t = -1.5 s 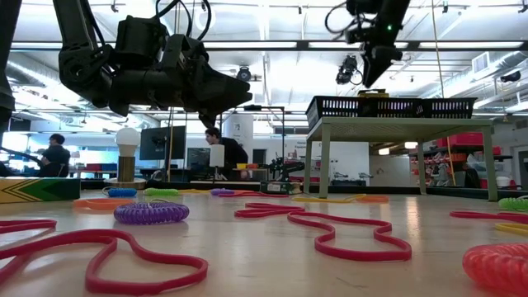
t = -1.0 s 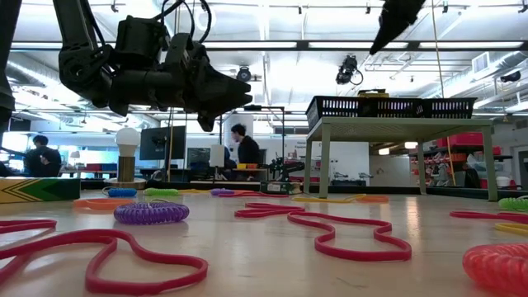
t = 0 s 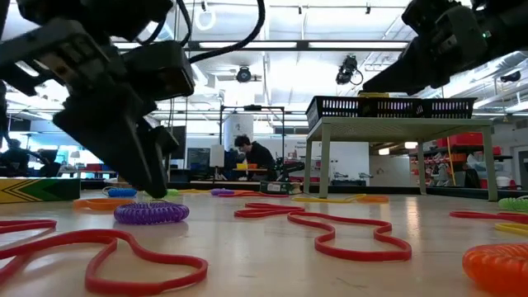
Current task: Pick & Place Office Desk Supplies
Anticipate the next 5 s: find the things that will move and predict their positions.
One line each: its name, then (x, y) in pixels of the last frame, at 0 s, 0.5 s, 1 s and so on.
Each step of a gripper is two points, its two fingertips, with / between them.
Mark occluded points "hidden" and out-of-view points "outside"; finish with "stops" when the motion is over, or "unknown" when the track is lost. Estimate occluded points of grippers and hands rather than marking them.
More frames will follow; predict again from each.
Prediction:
purple spiral band: (151, 213) (188, 188) (225, 162) (262, 137) (265, 130) (266, 123) (270, 120) (290, 102) (310, 84) (322, 73) hidden
robot's left gripper: (162, 197)/(147, 188) (168, 206)/(165, 205) (259, 138)/(259, 137) (260, 137)/(261, 137) (263, 129)/(263, 129) (265, 122)/(266, 121) (268, 116)/(269, 115) (261, 100)/(265, 91) (236, 91)/(236, 82) (246, 82)/(247, 74) (244, 87)/(247, 80)
robot's right gripper: (365, 86)/(365, 86) (362, 79)/(362, 80) (355, 80)/(355, 80) (323, 116)/(328, 126) (282, 114)/(293, 128) (274, 107)/(282, 119) (267, 108)/(272, 115) (272, 95)/(274, 97) (314, 60)/(315, 61) (325, 87)/(327, 86) (325, 94)/(334, 93)

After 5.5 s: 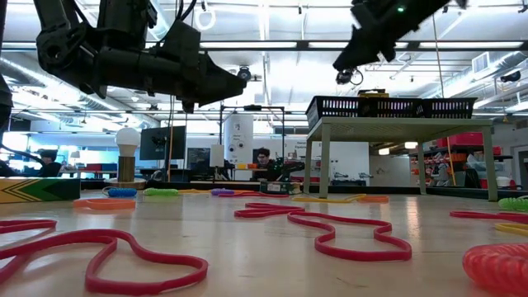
red rubber band: (269, 210) (269, 210) (269, 210) (269, 210) (268, 208) (266, 207) (283, 183) (299, 160) (299, 151) (295, 149) (302, 164)
robot's left gripper: (242, 91)/(246, 85) (246, 85)/(247, 77) (256, 109)/(255, 107) (250, 149)/(249, 145) (285, 203)/(285, 204) (279, 199)/(279, 199) (303, 150)/(303, 150) (304, 133)/(304, 133) (303, 134)/(303, 134) (302, 131)/(303, 130) (296, 134)/(300, 129)
robot's right gripper: (334, 66)/(337, 68) (345, 83)/(345, 85) (348, 88)/(348, 90) (348, 89)/(348, 91) (348, 90)/(349, 92) (349, 91)/(349, 93) (349, 97)/(349, 99) (329, 125)/(326, 136) (310, 120)/(306, 135) (304, 129)/(304, 131) (304, 131)/(304, 131)

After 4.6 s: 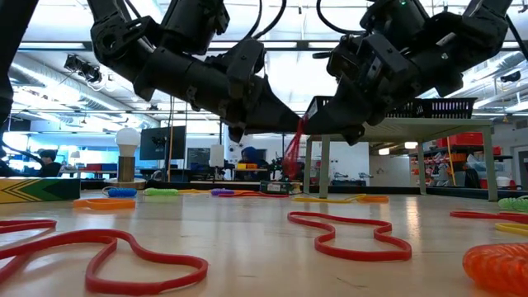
red rubber band: (294, 149) (304, 167) (315, 186) (325, 204) (325, 204) (328, 189) (341, 128) hidden hidden hidden hidden
robot's left gripper: (301, 127)/(303, 124) (296, 133)/(299, 128) (297, 129)/(297, 129) (300, 123)/(300, 122) (284, 135)/(284, 135) (253, 121)/(253, 121) stops
robot's right gripper: (303, 129)/(303, 130) (304, 130)/(303, 131) (308, 125)/(307, 140) (290, 138)/(290, 150) (318, 187)/(317, 190) (324, 204)/(323, 204) (342, 94)/(342, 94) (412, 60)/(412, 60) (430, 96)/(430, 96) (433, 106)/(438, 101) (436, 87)/(440, 86)

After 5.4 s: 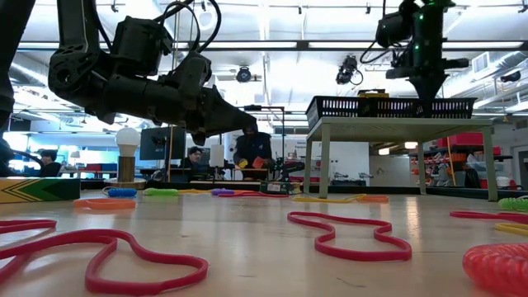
blue spiral band: (121, 192) (121, 192) (121, 192) (121, 192) (121, 192) (121, 192) (121, 192) (121, 192) (121, 192) (124, 192) (135, 187)
robot's left gripper: (255, 123)/(255, 122) (255, 123)/(255, 122) (255, 121)/(255, 121) (255, 122)/(255, 121) (255, 123)/(255, 122) (242, 119)/(242, 119) (168, 158)/(170, 156) (166, 148)/(166, 148) (115, 171)/(116, 170) (112, 187)/(116, 186) (133, 177)/(136, 176)
robot's right gripper: (424, 107)/(427, 107) (416, 105)/(432, 99) (402, 82)/(422, 80) (393, 50)/(397, 50) (364, 73)/(365, 73) (347, 88)/(347, 88) (348, 95)/(349, 96) stops

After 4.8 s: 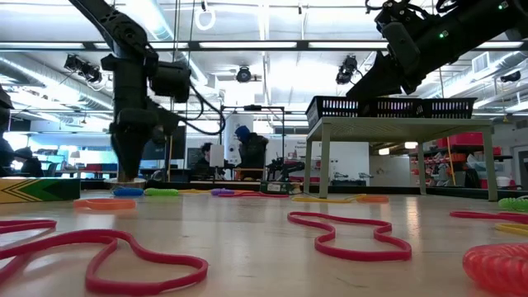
blue spiral band: (128, 191) (145, 181) (163, 171) (213, 147) (271, 129) (284, 127) (292, 106) (305, 73) (322, 78) (333, 96) hidden
robot's left gripper: (130, 177)/(132, 175) (126, 190)/(128, 189) (137, 181)/(137, 181) (223, 142)/(223, 141) (273, 128)/(273, 128) (277, 128)/(277, 127) (279, 124)/(279, 123) (251, 121)/(254, 111) (241, 126)/(242, 118) stops
robot's right gripper: (347, 96)/(347, 96) (347, 98)/(348, 99) (347, 98)/(348, 99) (335, 103)/(336, 103) (311, 108)/(312, 109) (307, 109)/(315, 117) (280, 122)/(287, 125) (296, 90)/(298, 91) (322, 56)/(324, 56) (328, 101)/(332, 101) (326, 72)/(337, 73)

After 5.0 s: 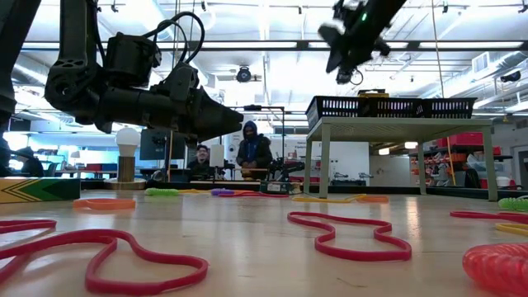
yellow rubber band: (328, 199) (328, 199) (328, 199) (329, 198) (331, 196) (335, 195) (343, 200) (343, 200) (342, 198) (349, 201) (351, 201)
robot's right gripper: (326, 72)/(337, 73) (338, 65)/(339, 66) (329, 145)/(331, 146) (326, 188)/(333, 187) (324, 205)/(328, 204) (335, 183)/(335, 183) (344, 150)/(345, 151) (356, 204)/(351, 200) (354, 208)/(354, 207) (361, 157)/(361, 157) (359, 199)/(357, 198)

